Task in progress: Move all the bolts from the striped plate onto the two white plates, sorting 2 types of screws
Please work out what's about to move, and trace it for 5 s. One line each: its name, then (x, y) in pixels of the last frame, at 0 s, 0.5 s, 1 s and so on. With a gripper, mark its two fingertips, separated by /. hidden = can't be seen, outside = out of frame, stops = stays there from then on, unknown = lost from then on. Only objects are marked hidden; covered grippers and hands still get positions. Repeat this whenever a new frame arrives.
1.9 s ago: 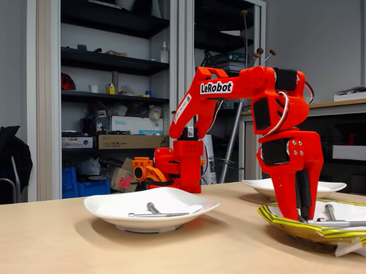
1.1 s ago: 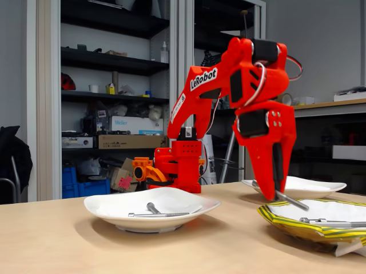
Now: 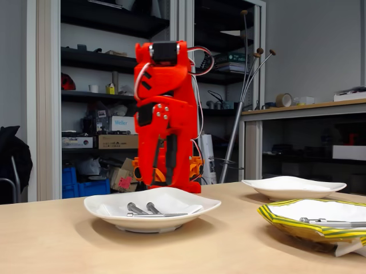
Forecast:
long silver bolt: (341, 224) (341, 224) (341, 224) (341, 224) (342, 224) (344, 224) (340, 225) (308, 201) (216, 171) (171, 199) (153, 211)
short silver bolt: (331, 222) (331, 222) (331, 222) (331, 222) (331, 222) (330, 222) (322, 223) stops
gripper: (169, 187)/(157, 187) (303, 171)/(301, 169) (349, 208)/(350, 207) (358, 214)/(361, 213) (352, 235)/(352, 236) (323, 241)/(322, 242) (314, 238)/(314, 238) (298, 204)/(298, 204) (213, 163)/(213, 163) (169, 189)/(163, 189) (278, 170)/(277, 168)

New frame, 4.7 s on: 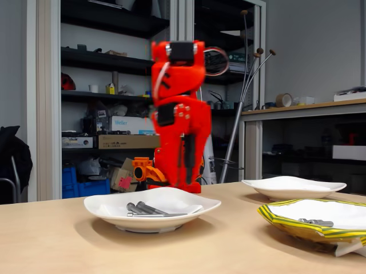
short silver bolt: (321, 223) (321, 223) (321, 223) (324, 225) (328, 225) stops
short silver bolt: (314, 223) (314, 223) (314, 223) (317, 224) (319, 224) (320, 224) (323, 225) stops
gripper: (186, 187)/(179, 187) (313, 187)/(320, 183) (308, 217)/(321, 215) (310, 231)/(317, 231) (317, 218)/(317, 218) (315, 231)/(319, 231) (322, 221)/(322, 221) (330, 218)/(331, 219) (334, 218)/(334, 218) (329, 219)/(329, 219) (327, 225)/(327, 225)

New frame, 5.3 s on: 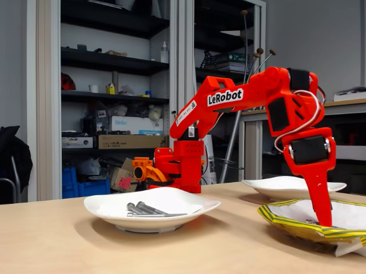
short silver bolt: (328, 227) (327, 226) (323, 225) (321, 224) (321, 224) (321, 224) (321, 224) (323, 224) (317, 212) (315, 178) (316, 155)
gripper: (325, 235)/(325, 236) (323, 238)/(323, 239) (324, 217)/(324, 217) (317, 204)/(316, 205) (310, 208)/(308, 209) (312, 208)/(310, 209) (307, 218)/(305, 219) (309, 221)/(307, 222) (310, 220)/(310, 220) (317, 156)/(317, 156) (302, 165)/(301, 166)

